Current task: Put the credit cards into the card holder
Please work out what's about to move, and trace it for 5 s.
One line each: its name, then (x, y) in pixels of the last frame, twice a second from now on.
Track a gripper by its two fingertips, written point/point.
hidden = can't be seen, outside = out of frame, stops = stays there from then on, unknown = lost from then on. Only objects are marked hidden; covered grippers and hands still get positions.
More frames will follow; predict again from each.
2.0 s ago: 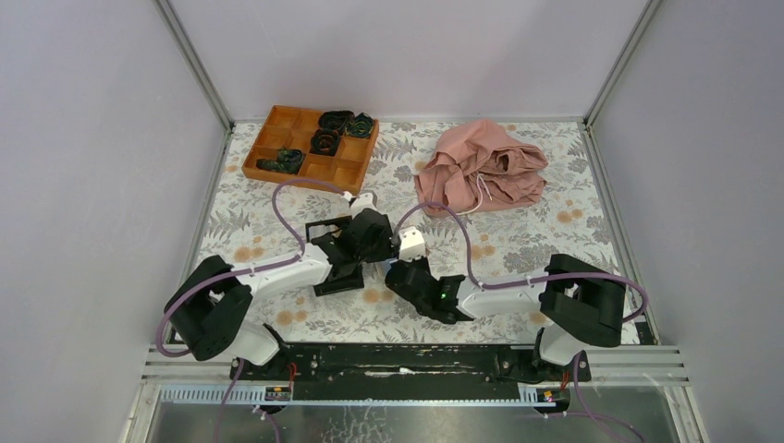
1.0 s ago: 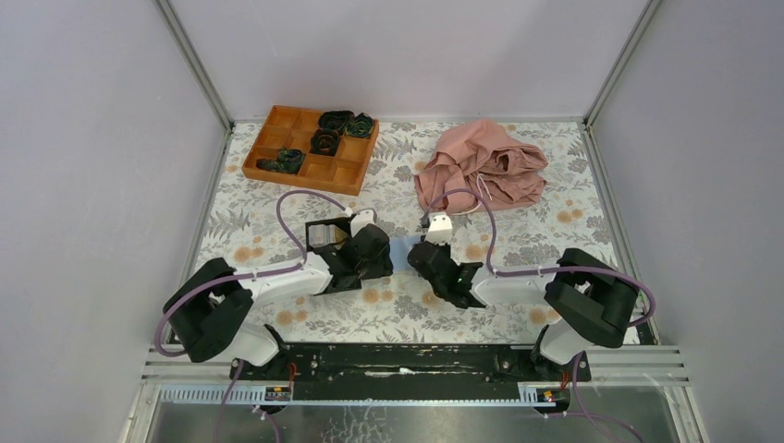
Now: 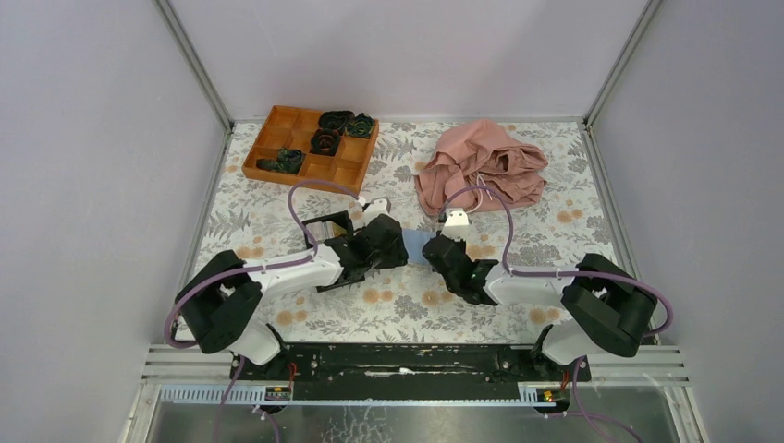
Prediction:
blue card holder: (419, 246) (423, 248) (427, 249) (429, 251) (431, 251) stops
robot's left gripper: (393, 256)/(407, 254) (402, 249)/(416, 248) (413, 240)/(425, 239) (412, 254)/(423, 252) stops
robot's right gripper: (441, 249)/(441, 249) (444, 250)/(444, 250) (446, 251)/(446, 251) (449, 251)/(449, 251) (453, 247)/(453, 247) (438, 234)/(438, 234) (437, 241)/(437, 241) (448, 236)/(448, 236) (457, 240)/(457, 240) (456, 231)/(456, 231) (449, 237)/(449, 237)

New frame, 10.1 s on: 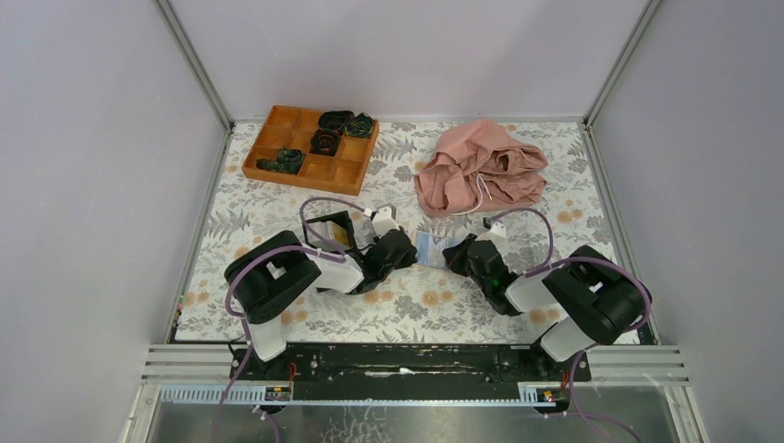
blue card holder: (439, 252) (428, 254) (422, 256) (419, 256) (419, 256) (420, 256) (420, 256) (420, 256) (422, 258) (425, 264) (429, 268)
silver credit card: (441, 252) (428, 253) (422, 255) (419, 255) (418, 255) (417, 255) (414, 256) (412, 256) (411, 258) (414, 264) (416, 267)
robot's left gripper: (410, 251)/(410, 251) (400, 252)/(404, 251) (388, 257)/(396, 255) (377, 258)/(385, 256) (383, 254)/(383, 254) (387, 252)/(387, 252) (388, 252)/(388, 252) (388, 253)/(388, 253) (392, 257)/(392, 257) (398, 262)/(398, 262) (391, 267)/(391, 267)
robot's right gripper: (445, 252)/(445, 252) (435, 254)/(435, 254) (429, 256)/(429, 256) (427, 255)/(427, 255) (427, 255)/(427, 255) (424, 255)/(424, 255) (420, 255)/(420, 255) (412, 256)/(412, 256) (412, 259)/(418, 260) (422, 267)/(429, 267) (428, 263)/(435, 264)

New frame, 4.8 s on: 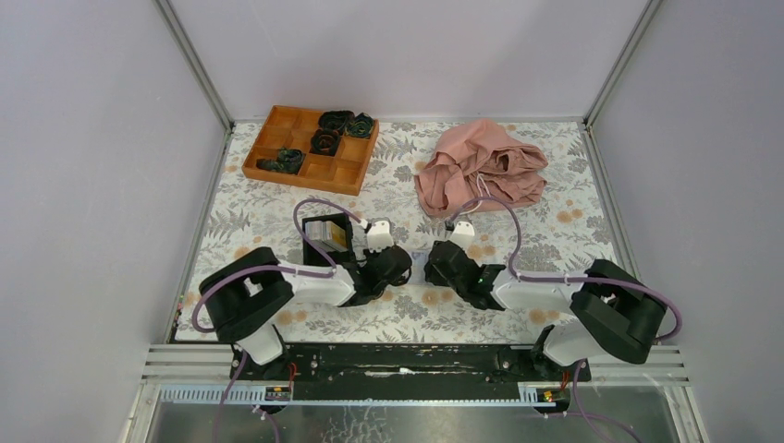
robot's left gripper: (397, 265)/(397, 265) (380, 252)/(382, 252) (330, 249)/(342, 243) (292, 250)/(305, 237) (299, 258)/(311, 246) (304, 258)/(311, 252) stops
robot's right gripper: (426, 266)/(433, 267) (415, 249)/(424, 249) (357, 219)/(368, 217) (325, 226)/(336, 222) (326, 231)/(339, 226) (325, 233)/(338, 229) (323, 236)/(335, 234) (326, 235)/(338, 232) (312, 224)/(327, 219) (315, 229)/(329, 224) (313, 231)/(326, 227)

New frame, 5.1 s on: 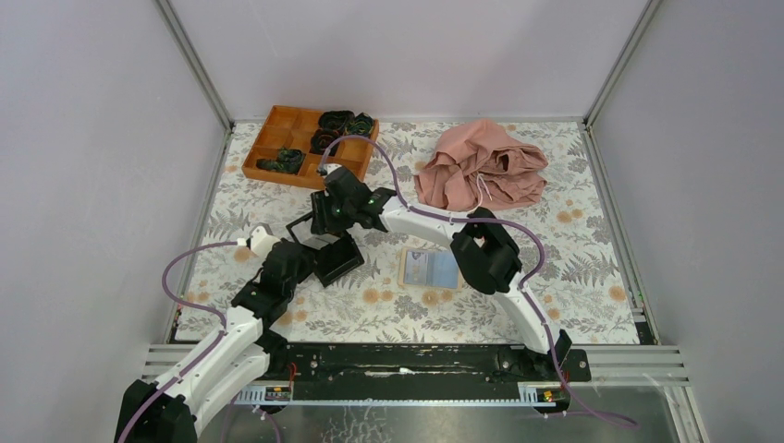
gold credit card with black stripe: hidden hidden hidden hidden hidden hidden (342, 219) (380, 248) (404, 276) (402, 282) (404, 285)
robot's left gripper: (309, 255)/(311, 253) (309, 254)/(312, 252) (309, 254)/(312, 252) (308, 255)/(313, 251) (306, 258)/(315, 250) (305, 251)/(316, 242) (308, 237)/(321, 228) (344, 236)/(355, 233) (393, 261)/(398, 268) (397, 269)/(402, 276) (405, 278)/(405, 278)
robot's right gripper: (313, 231)/(326, 227) (313, 228)/(323, 226) (313, 228)/(321, 226) (313, 227)/(318, 225) (316, 224)/(319, 223) (329, 215)/(329, 215) (339, 206)/(339, 206) (397, 247)/(397, 247) (416, 272)/(416, 272) stops

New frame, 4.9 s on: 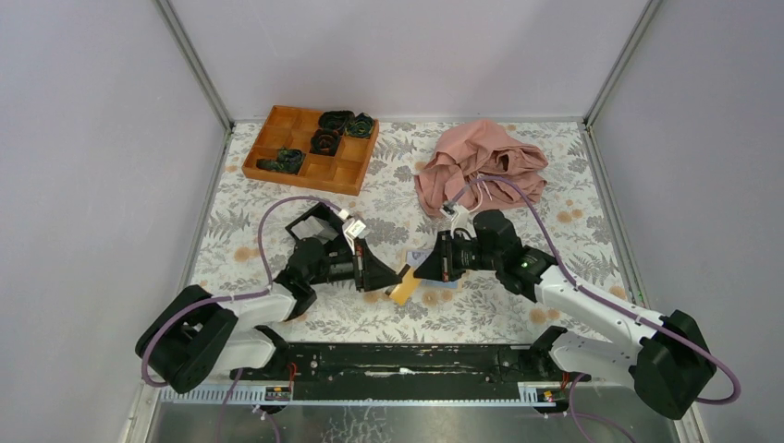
gold credit card with black stripe: (403, 286) (409, 281) (420, 271) (424, 265) (426, 262) (426, 263) (427, 264) (429, 265) (430, 268) stops
robot's left gripper: (403, 276)/(403, 277) (409, 277)/(409, 277) (419, 263)/(419, 263) (418, 259)/(418, 259) (422, 256)/(422, 256) (421, 256)/(421, 256) (423, 256)/(423, 256) (425, 258)/(425, 258) stops
robot's right gripper: (414, 274)/(414, 274) (422, 274)/(422, 274) (429, 262)/(437, 260) (450, 249)/(460, 249) (453, 252)/(457, 253) (452, 257)/(453, 257) (453, 262)/(453, 262) stops

